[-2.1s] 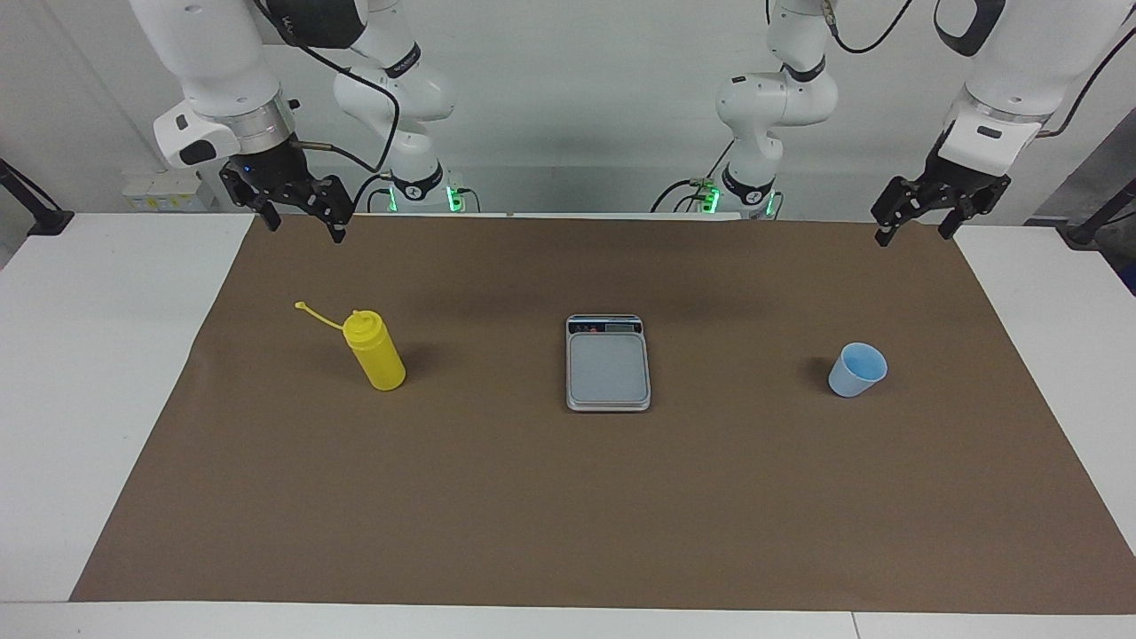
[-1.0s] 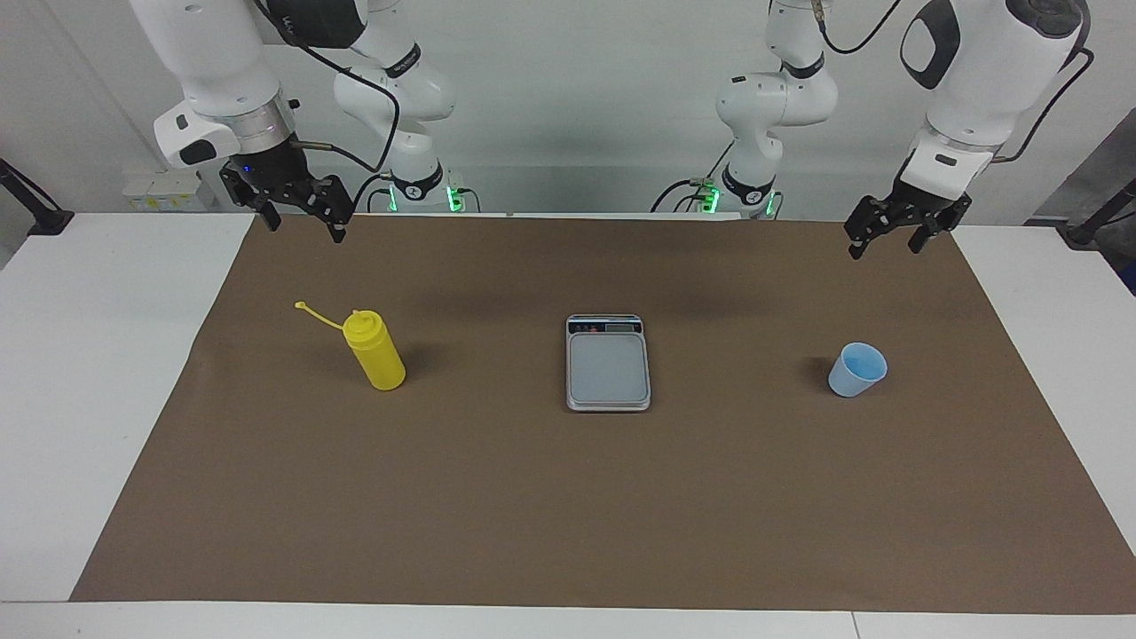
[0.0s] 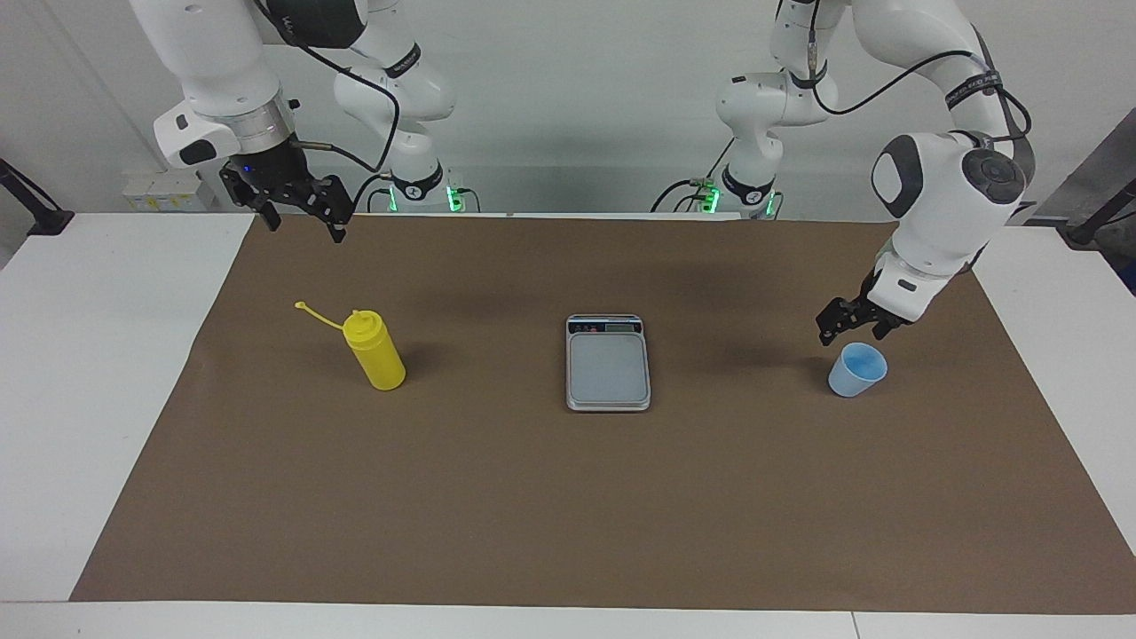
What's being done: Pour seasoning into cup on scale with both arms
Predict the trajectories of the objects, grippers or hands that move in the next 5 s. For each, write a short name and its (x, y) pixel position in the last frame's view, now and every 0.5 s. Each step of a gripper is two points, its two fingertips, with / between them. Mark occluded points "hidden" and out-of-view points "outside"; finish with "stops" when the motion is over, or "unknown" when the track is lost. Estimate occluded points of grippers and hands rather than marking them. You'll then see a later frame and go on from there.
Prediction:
blue plastic cup: (857, 369) (857, 369) (857, 369) (854, 367) (855, 369) (812, 363) (719, 341) (650, 322) (623, 340) (621, 351) (621, 359)
robot's left gripper: (828, 341)/(878, 335) (821, 363)/(868, 357) (806, 367)/(851, 362) (820, 369)/(838, 367) (837, 368)/(840, 368) (793, 363)/(796, 362) (700, 345)/(702, 344) (629, 328)/(631, 327) (602, 350)/(604, 349) (605, 365)/(607, 363) (604, 372)/(606, 371)

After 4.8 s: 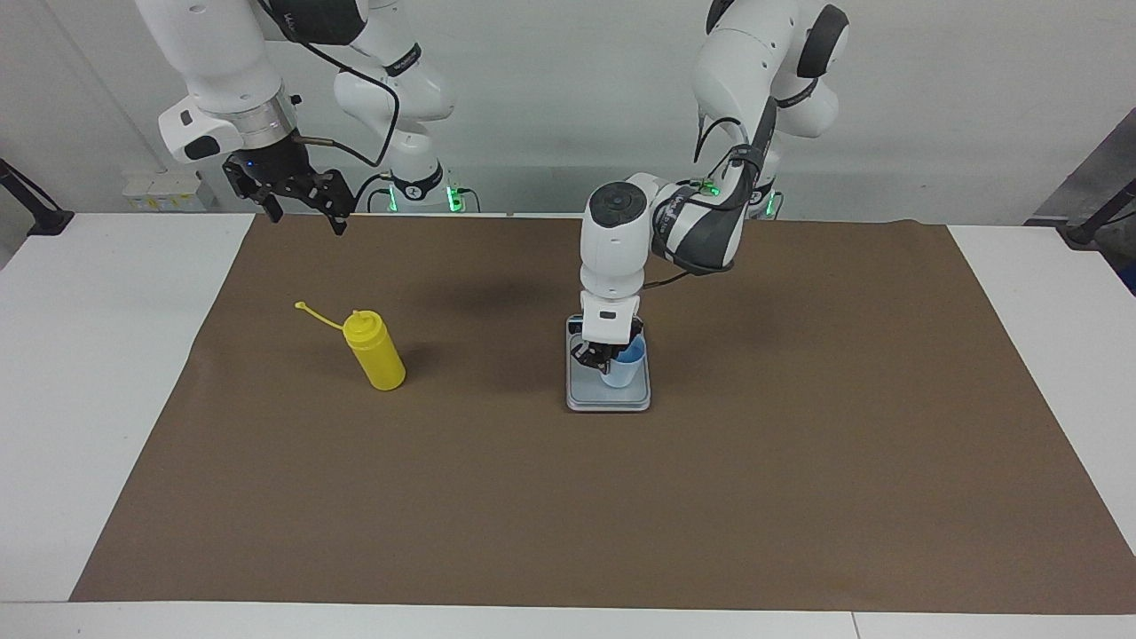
robot's left gripper: (604, 372)/(606, 371) (604, 373)/(607, 371) (603, 373)/(617, 363) (601, 369)/(616, 359) (661, 345)/(676, 335) (762, 320)/(780, 313) (846, 308)/(866, 306) (854, 310)/(876, 309) (839, 294)/(863, 292) (863, 261)/(903, 257) (877, 237)/(928, 233)
robot's right gripper: (279, 218)/(338, 229) (279, 219)/(338, 229) (276, 220)/(336, 229) (281, 238)/(339, 241) (289, 259)/(346, 250) (272, 281)/(325, 260) (283, 301)/(331, 274) (308, 321)/(349, 289) (328, 345)/(366, 312) (356, 360)/(395, 327) (357, 368)/(399, 339)

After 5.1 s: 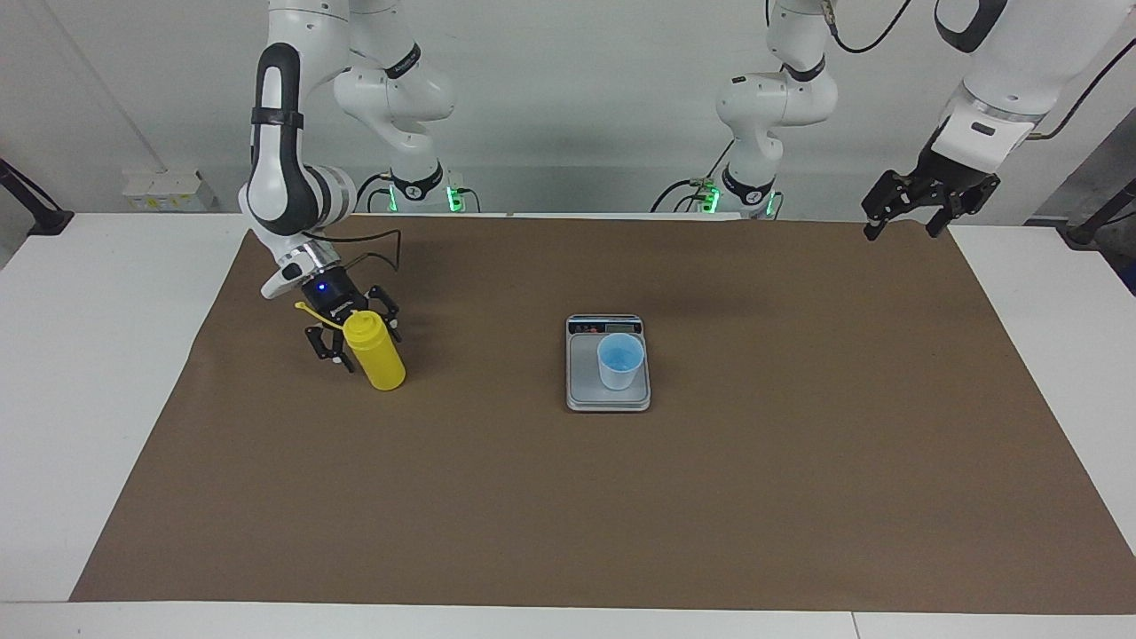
yellow squeeze bottle: (373, 350) (371, 354) (375, 358) (394, 362) (396, 362) (418, 359) (455, 352) (484, 346) (510, 351) (520, 348) (528, 349)
robot's left gripper: (875, 234)/(933, 230) (883, 246)/(943, 242) (860, 256)/(921, 254) (858, 269)/(919, 268) stops
robot's right gripper: (357, 371)/(400, 343) (361, 376)/(398, 353) (368, 382)/(397, 364) (392, 384)/(420, 369) (391, 385)/(419, 370) (411, 383)/(439, 366) (444, 375)/(468, 358) (475, 368)/(495, 351) (502, 371)/(514, 356) (516, 367)/(521, 357) (519, 366)/(520, 361)

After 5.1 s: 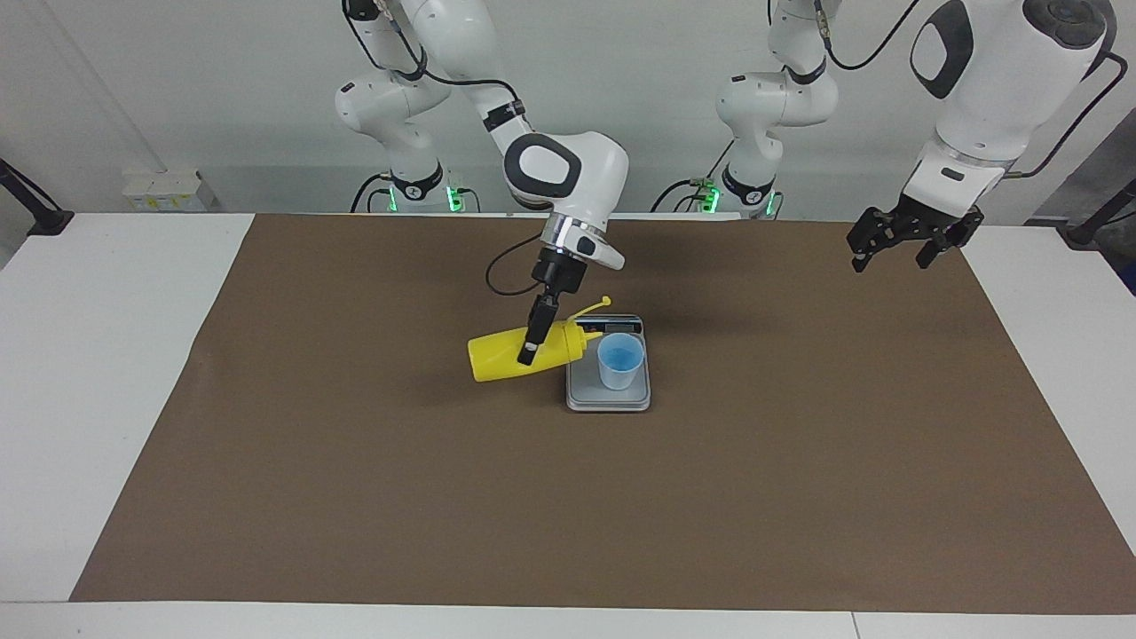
yellow squeeze bottle: (529, 350) (550, 356) (549, 361) (548, 361) (551, 354) (527, 329) (497, 315) (470, 324) (427, 334) (395, 339) (386, 339)
robot's left gripper: (862, 266)/(922, 262) (843, 265)/(904, 263) (837, 264)/(898, 262) (837, 264)/(898, 262) (837, 264)/(898, 262) (838, 264)/(899, 262) (838, 264)/(899, 262) (839, 264)/(901, 262) (844, 269)/(906, 267) (850, 273)/(913, 271) (861, 275)/(923, 271)
robot's right gripper: (524, 365)/(524, 360) (549, 372)/(543, 371) (548, 375)/(541, 375) (546, 375)/(539, 375) (550, 370)/(545, 371) (523, 343)/(529, 341) (490, 327)/(508, 320) (457, 345)/(479, 333) (424, 357)/(446, 340) (395, 359)/(414, 340) (391, 359)/(409, 341)

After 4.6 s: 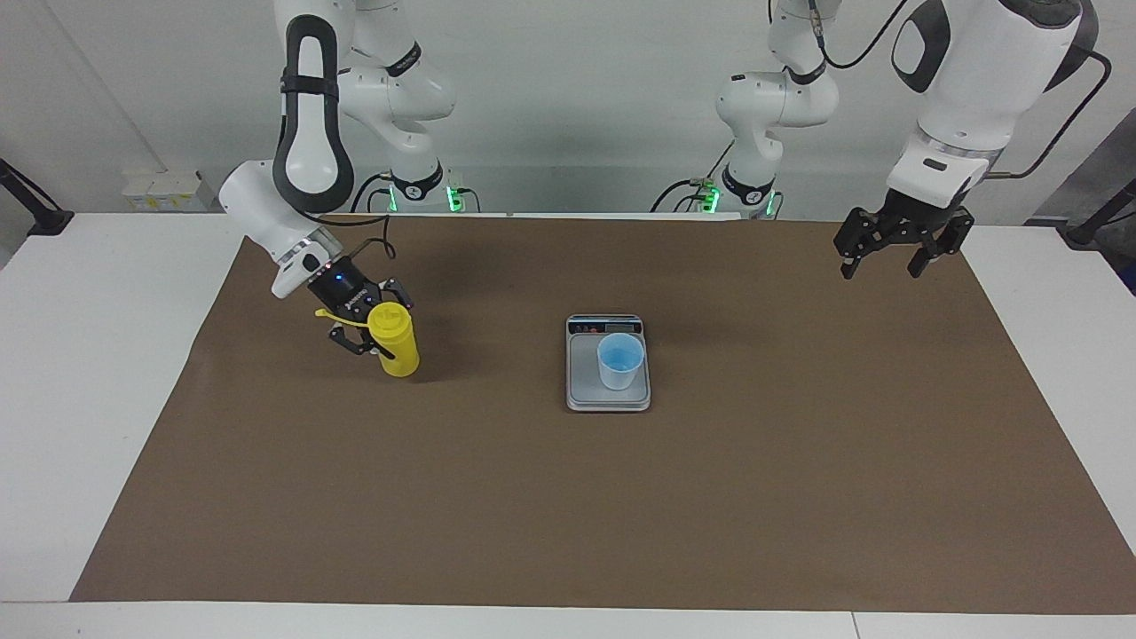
robot's right gripper: (396, 359)/(415, 341) (388, 359)/(406, 341) (376, 363)/(406, 333) (364, 363)/(400, 328) (330, 354)/(364, 321) (288, 350)/(324, 317) (254, 328)/(301, 296) (269, 301)/(320, 274) (289, 271)/(348, 264) (273, 262)/(332, 268) (270, 240)/(330, 250)

